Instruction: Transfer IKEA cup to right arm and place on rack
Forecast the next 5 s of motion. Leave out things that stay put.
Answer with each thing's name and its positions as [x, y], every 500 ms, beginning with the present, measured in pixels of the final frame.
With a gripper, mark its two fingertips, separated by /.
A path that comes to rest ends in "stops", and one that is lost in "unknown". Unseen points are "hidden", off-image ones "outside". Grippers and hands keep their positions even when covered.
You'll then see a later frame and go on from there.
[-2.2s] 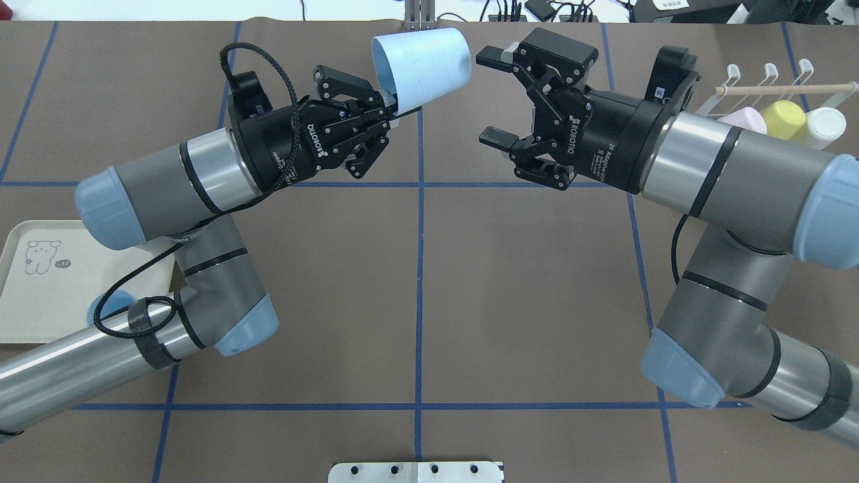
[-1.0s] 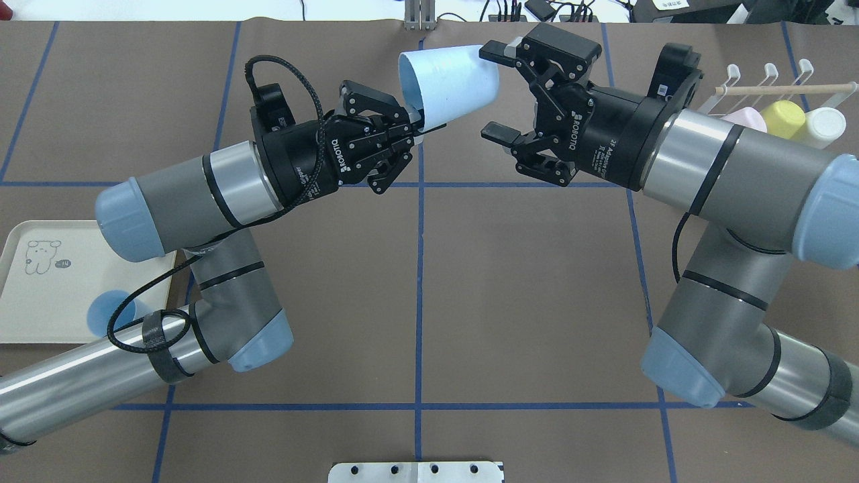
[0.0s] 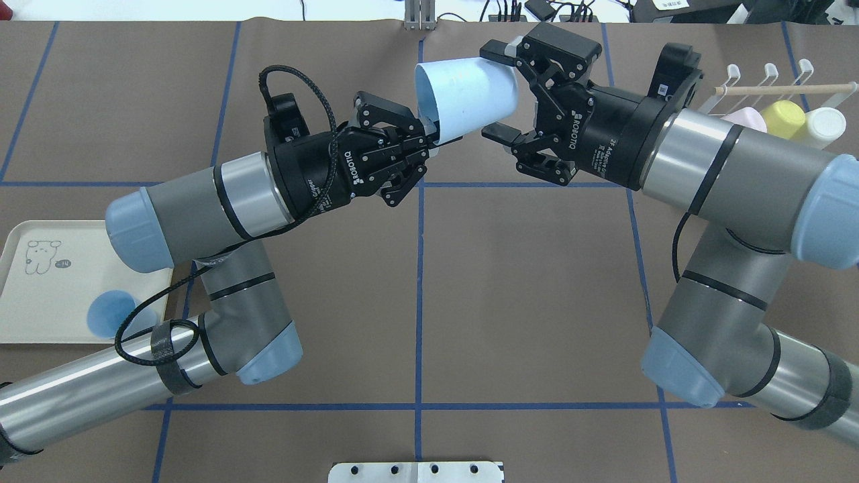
pale blue cup: [467, 97] [470, 104] [470, 106] [474, 103] [484, 94] [518, 79] [562, 55] [605, 32] [644, 10] [665, 6] [707, 18]
robot's left gripper: [458, 127]/[458, 125] [463, 136]/[463, 134] [464, 136]/[464, 134] [464, 156]/[461, 105] [439, 165]/[442, 108] [420, 152]/[425, 100] [400, 128]/[420, 89] [360, 107]/[400, 83] [309, 92]/[356, 78] [300, 90]/[348, 77] [302, 91]/[350, 78]
robot's right gripper: [484, 52]/[485, 124] [481, 54]/[483, 120] [477, 61]/[478, 112] [477, 60]/[479, 111] [490, 50]/[491, 101] [526, 37]/[529, 83] [568, 28]/[587, 60] outside/[651, 13] outside outside outside

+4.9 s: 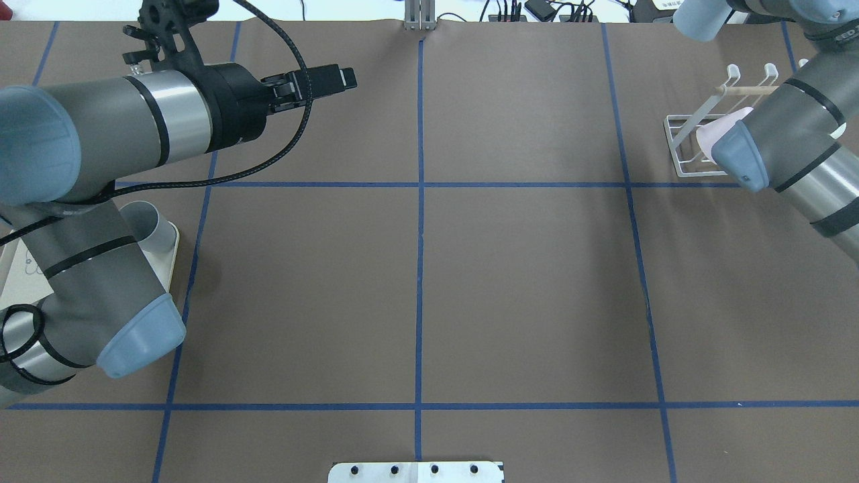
pale blue cup: [703, 15] [733, 40] [743, 53] [745, 57] [746, 60] [743, 62] [739, 67] [722, 86] stops
robot's left gripper: [301, 91]/[350, 78] [303, 91]/[352, 78] [303, 92]/[352, 79] [304, 93]/[353, 79] [305, 92]/[353, 78] [304, 92]/[353, 78] [304, 92]/[352, 79] [299, 92]/[348, 79] [254, 83]/[312, 83] [144, 113]/[202, 134] [67, 179]/[117, 204]
robot's right gripper: outside [728, 7]/[766, 13] [738, 21]/[776, 27] [741, 27]/[778, 33] [741, 29]/[779, 35] [739, 30]/[777, 37] [734, 37]/[771, 43] [721, 49]/[772, 57] [721, 49]/[773, 56] [738, 78]/[791, 86] [736, 92]/[788, 99]

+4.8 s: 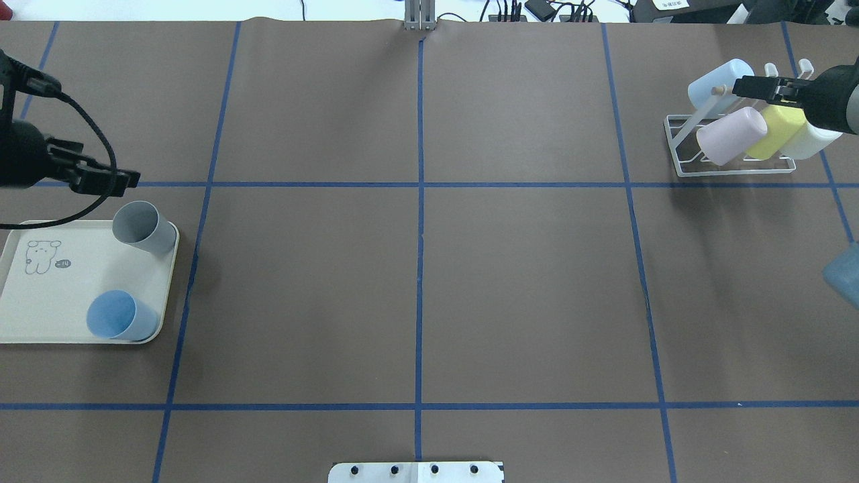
light blue cup: [122, 315] [122, 315] [122, 315] [122, 311] [123, 301] [123, 291] [155, 258] [221, 199] [287, 141] [314, 118] [335, 81]
robot's left gripper: [86, 149]/[139, 176] [50, 217]/[99, 236] [33, 251]/[82, 267] [57, 283]/[102, 300] [84, 310]/[124, 326] [107, 315]/[110, 316] [115, 242]/[117, 243] [198, 176]/[200, 177] [268, 146]/[270, 146] [296, 127]/[298, 126] [321, 98]/[323, 96]
robot's right gripper: [737, 87]/[789, 94] [737, 97]/[789, 104] [734, 103]/[786, 110] [727, 107]/[779, 114] [726, 108]/[778, 114] [727, 108]/[778, 114] [716, 102]/[766, 111] [659, 109]/[706, 122] [608, 109]/[650, 132] [569, 113]/[606, 144] [514, 104]/[542, 153]

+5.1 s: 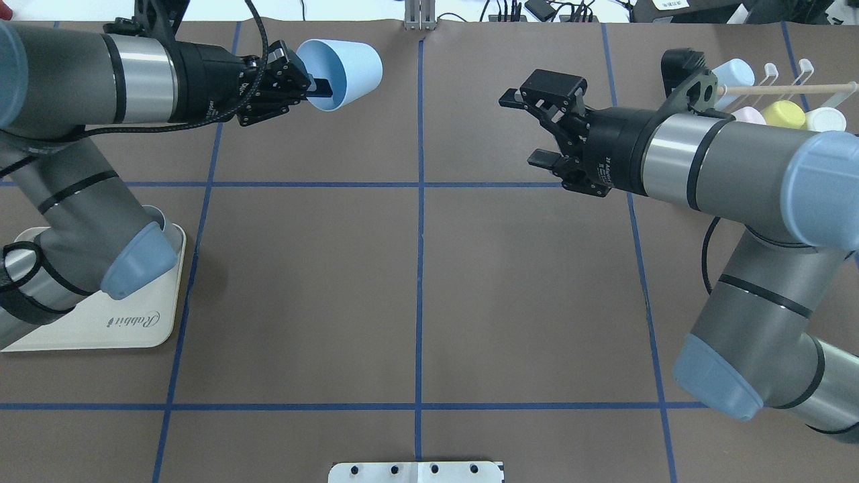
light blue cup: [338, 74] [370, 80] [383, 104] [397, 129] [402, 135] [405, 134] [413, 138] [415, 139] [425, 134] [472, 108] hidden
robot's left gripper: [327, 93]/[328, 91] [367, 102]/[367, 100] [388, 135]/[388, 133] [397, 157]/[397, 155] [400, 160]/[400, 158] [403, 159]/[403, 157] [412, 164]/[412, 162] [416, 163]/[416, 161] [412, 165]/[411, 150] [347, 150]/[345, 111] [329, 149]/[337, 120]
robot's right gripper: [505, 100]/[531, 154] [445, 91]/[465, 159] [427, 75]/[441, 152] [427, 72]/[439, 151] [429, 79]/[442, 156] [426, 82]/[440, 157] [427, 82]/[440, 157] [424, 90]/[434, 148] [423, 91]/[432, 143] [469, 69]/[485, 112] outside/[608, 27]

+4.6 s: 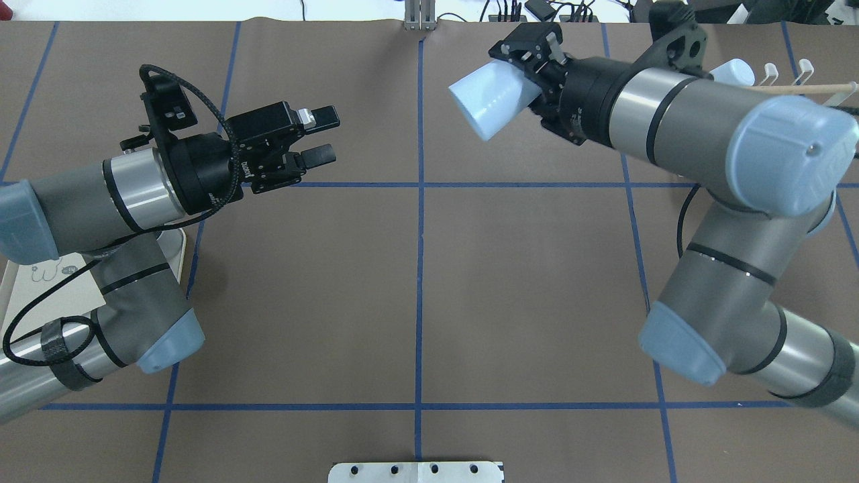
light blue cup: [494, 97] hidden hidden [757, 8] [781, 37] [792, 51] [791, 51] [792, 55] [784, 60] [778, 63] [771, 68]
robot's right gripper: [496, 52]/[515, 91] outside/[651, 0] outside outside outside/[819, 11] [794, 12]/[829, 22] [793, 12]/[828, 21] [793, 17]/[829, 27] [784, 21]/[819, 31] [778, 28]/[812, 37] [770, 30]/[811, 40]

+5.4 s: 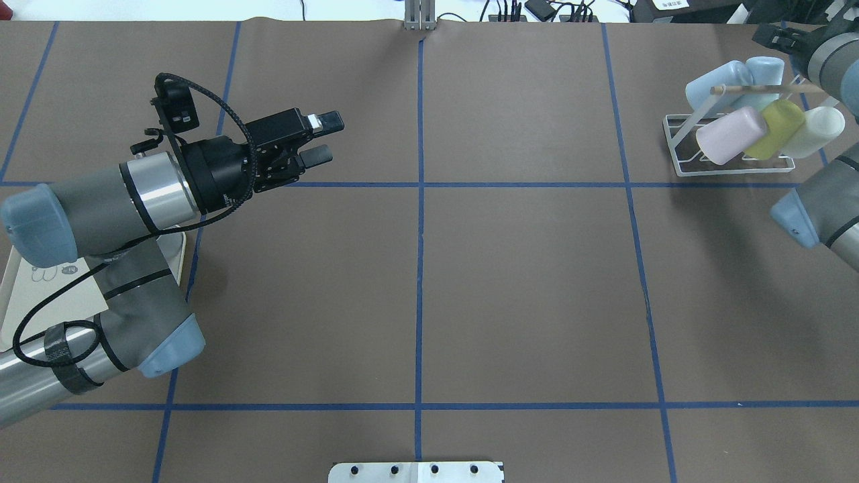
grey cup: [150, 232] [150, 232] [150, 232] [150, 232] [150, 232] [150, 232] [150, 232] [150, 232] [150, 232] [147, 208] [144, 184]
robot's left gripper: [330, 149]/[341, 121] [326, 146]/[340, 121] [295, 139]/[321, 130] [211, 106]/[246, 110] [97, 116]/[138, 138] [77, 170]/[118, 188] [76, 192]/[122, 205] [99, 215]/[143, 229] [116, 231]/[146, 241] [134, 222]/[135, 223] [149, 149]/[151, 149]
robot's right gripper: [766, 30]/[817, 43] [755, 15]/[806, 28] [747, 10]/[798, 23] [739, 8]/[792, 22] [709, 22]/[763, 36] [675, 53]/[728, 65] [671, 67]/[724, 79] [668, 69]/[721, 79] [666, 68]/[719, 78] [666, 67]/[719, 78] [638, 62]/[687, 81]

